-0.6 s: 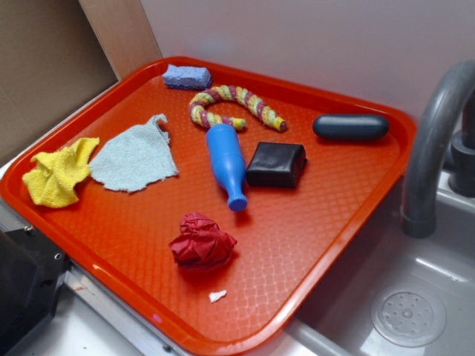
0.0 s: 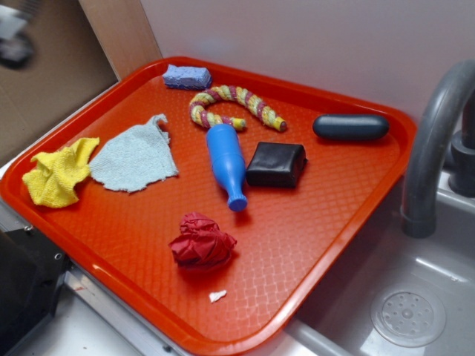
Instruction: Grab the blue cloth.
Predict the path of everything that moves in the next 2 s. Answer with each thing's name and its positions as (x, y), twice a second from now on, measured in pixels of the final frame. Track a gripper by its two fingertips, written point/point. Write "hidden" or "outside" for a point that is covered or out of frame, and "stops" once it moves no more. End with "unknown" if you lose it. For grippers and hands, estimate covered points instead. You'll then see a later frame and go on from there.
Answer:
light blue cloth: (135, 156) (135, 156) (136, 157) (140, 155) (145, 148)
robot's right gripper: outside/(26, 59) (130, 86)/(164, 103) (137, 118)/(162, 138) (165, 139)/(181, 153) (163, 127)/(172, 135)

